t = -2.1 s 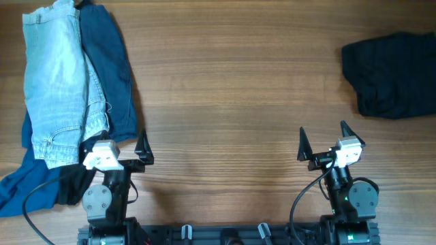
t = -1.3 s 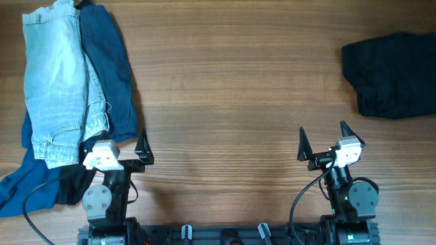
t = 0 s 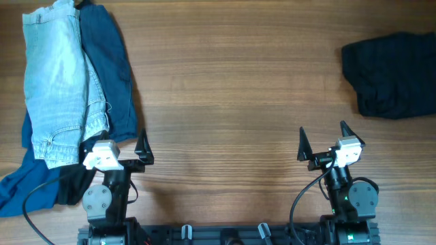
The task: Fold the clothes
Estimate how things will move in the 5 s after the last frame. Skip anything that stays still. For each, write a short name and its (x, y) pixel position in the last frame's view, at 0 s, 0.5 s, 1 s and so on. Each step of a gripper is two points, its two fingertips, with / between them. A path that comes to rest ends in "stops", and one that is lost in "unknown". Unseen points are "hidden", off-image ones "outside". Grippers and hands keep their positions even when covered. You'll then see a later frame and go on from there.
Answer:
light blue denim shorts: (61, 85) (61, 85) (61, 85) (61, 85) (61, 85) (61, 85) (62, 84) (64, 80) (125, 44) (246, 40) (257, 38)
robot's left gripper: (107, 131)/(142, 129) (105, 131)/(141, 128) (110, 129)/(144, 128) (111, 119)/(143, 112) (103, 88)/(138, 77) (64, 118)/(93, 96) (68, 128)/(92, 113) (81, 115)/(81, 115) outside outside outside
robot's right gripper: (302, 128)/(339, 122) (302, 129)/(339, 121) (303, 126)/(339, 117) (297, 100)/(331, 91) (283, 49)/(314, 44) (273, 61)/(301, 58) (263, 65)/(289, 63) (264, 65)/(288, 62) (275, 55)/(300, 52) (344, 53)/(371, 59) (320, 72)/(343, 69)

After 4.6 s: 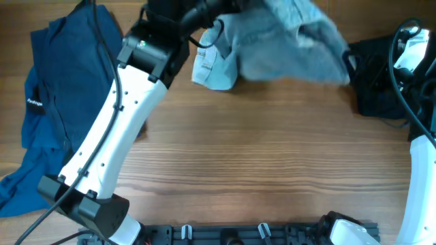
light blue denim shorts: (272, 41) (253, 37) (240, 36) (236, 36) (232, 39) (234, 56) (236, 72) (238, 83) (238, 72) stops
robot's left gripper: outside outside outside outside outside (159, 39)/(160, 39) (179, 62)/(179, 62) (178, 20)/(198, 13) (176, 37)/(206, 27) (170, 91)/(201, 87) (224, 107)/(244, 114)
robot's right gripper: (344, 54)/(371, 60) (306, 79)/(328, 71) (283, 78)/(304, 64) (277, 70)/(290, 61) (298, 52)/(298, 51) (336, 93)/(336, 93) (315, 75)/(316, 75) (276, 32)/(292, 30) (275, 48)/(304, 49) (274, 110)/(300, 122) (304, 86)/(329, 101)

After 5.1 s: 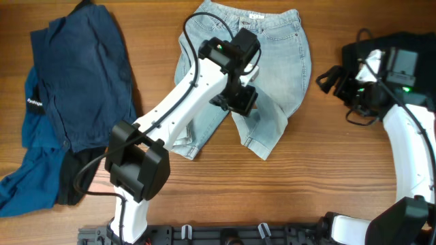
light blue denim shorts: (238, 72) (238, 72) (241, 76) (243, 89) (245, 94) (246, 95) (249, 100) (253, 106) stops
robot's left gripper: (229, 106)/(248, 114) (248, 120)/(265, 128) (274, 112)/(274, 112) (278, 63)/(279, 63) (272, 60)/(273, 60) (271, 62)/(271, 62) (239, 100)/(240, 100) (214, 99)/(219, 99) (214, 48)/(225, 49) (198, 31)/(223, 33) (203, 35)/(226, 39)
robot's right gripper: (318, 79)/(342, 96) (328, 75)/(352, 91) (325, 83)/(349, 99) (299, 97)/(309, 113) (290, 99)/(296, 113) (281, 105)/(281, 106) (299, 138)/(300, 138) (306, 148)/(323, 161) (325, 80)/(352, 93) (315, 61)/(342, 67) (297, 67)/(321, 70)

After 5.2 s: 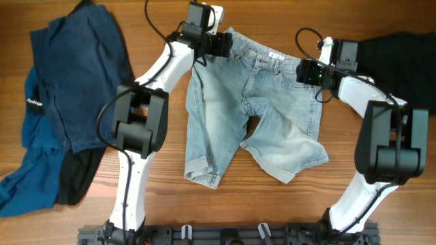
light blue denim shorts: (253, 108) (253, 106) (253, 73) (253, 73) (253, 73) (253, 73) (252, 73) (246, 74) stops
robot's left gripper: (210, 39)/(232, 44) (219, 46)/(219, 46) (213, 6)/(213, 6) (170, 7)/(199, 4) (175, 76)/(206, 77) (181, 118)/(205, 120) (191, 120)/(191, 120) (134, 110)/(164, 102) (226, 93)/(254, 99) (240, 114)/(265, 122) (247, 132)/(254, 135)
robot's right gripper: (298, 69)/(320, 72) (311, 67)/(311, 67) (306, 10)/(307, 10) (283, 10)/(312, 7) (284, 59)/(312, 62) (288, 62)/(318, 66) (288, 62)/(318, 66) (288, 70)/(317, 75) (295, 65)/(324, 72) (301, 63)/(331, 72) (301, 63)/(331, 72)

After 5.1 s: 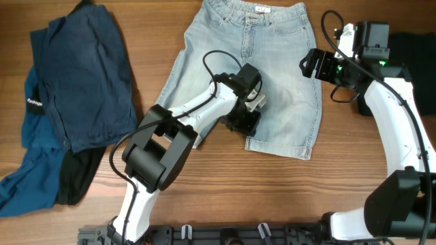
light blue denim shorts: (245, 74) (241, 79) (238, 86) (240, 88) (246, 95) (251, 102) stops
robot's left gripper: (247, 132)/(254, 135) (240, 151)/(240, 151) (220, 154)/(243, 157) (199, 90)/(228, 90) (198, 87)/(228, 87) (202, 90)/(230, 90) (222, 111)/(248, 116) (268, 162)/(292, 182) (272, 178)/(293, 200) (275, 185)/(293, 205) (261, 171)/(287, 192)
robot's right gripper: (301, 63)/(331, 72) (305, 63)/(334, 71) (310, 46)/(336, 52) (300, 42)/(320, 45) (299, 51)/(313, 52) (327, 66)/(327, 66) (331, 82)/(332, 82) (331, 79)/(333, 80) (330, 77)/(333, 78) stops

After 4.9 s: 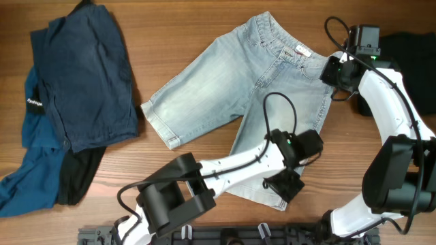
light blue denim shorts: (253, 104) (252, 105) (252, 106) (249, 103) (239, 96) (221, 93) (217, 92) (217, 92) (222, 96) (234, 95) (234, 94)
robot's left gripper: (264, 176)/(288, 197) (217, 139)/(246, 145) (183, 106)/(185, 105) (181, 98)/(181, 98) (149, 50)/(149, 50) (147, 58)/(173, 53) (164, 92)/(190, 91) (186, 88)/(215, 86) (190, 77)/(216, 71) (196, 100)/(221, 102) (175, 142)/(212, 143)
robot's right gripper: (328, 76)/(333, 78) (327, 77)/(333, 79) (314, 73)/(336, 81) (313, 72)/(336, 80) (302, 65)/(327, 72) (300, 62)/(329, 71) (294, 72)/(318, 82) (299, 77)/(308, 81) (314, 99)/(315, 100) (333, 96)/(334, 97) (332, 93)/(333, 94)

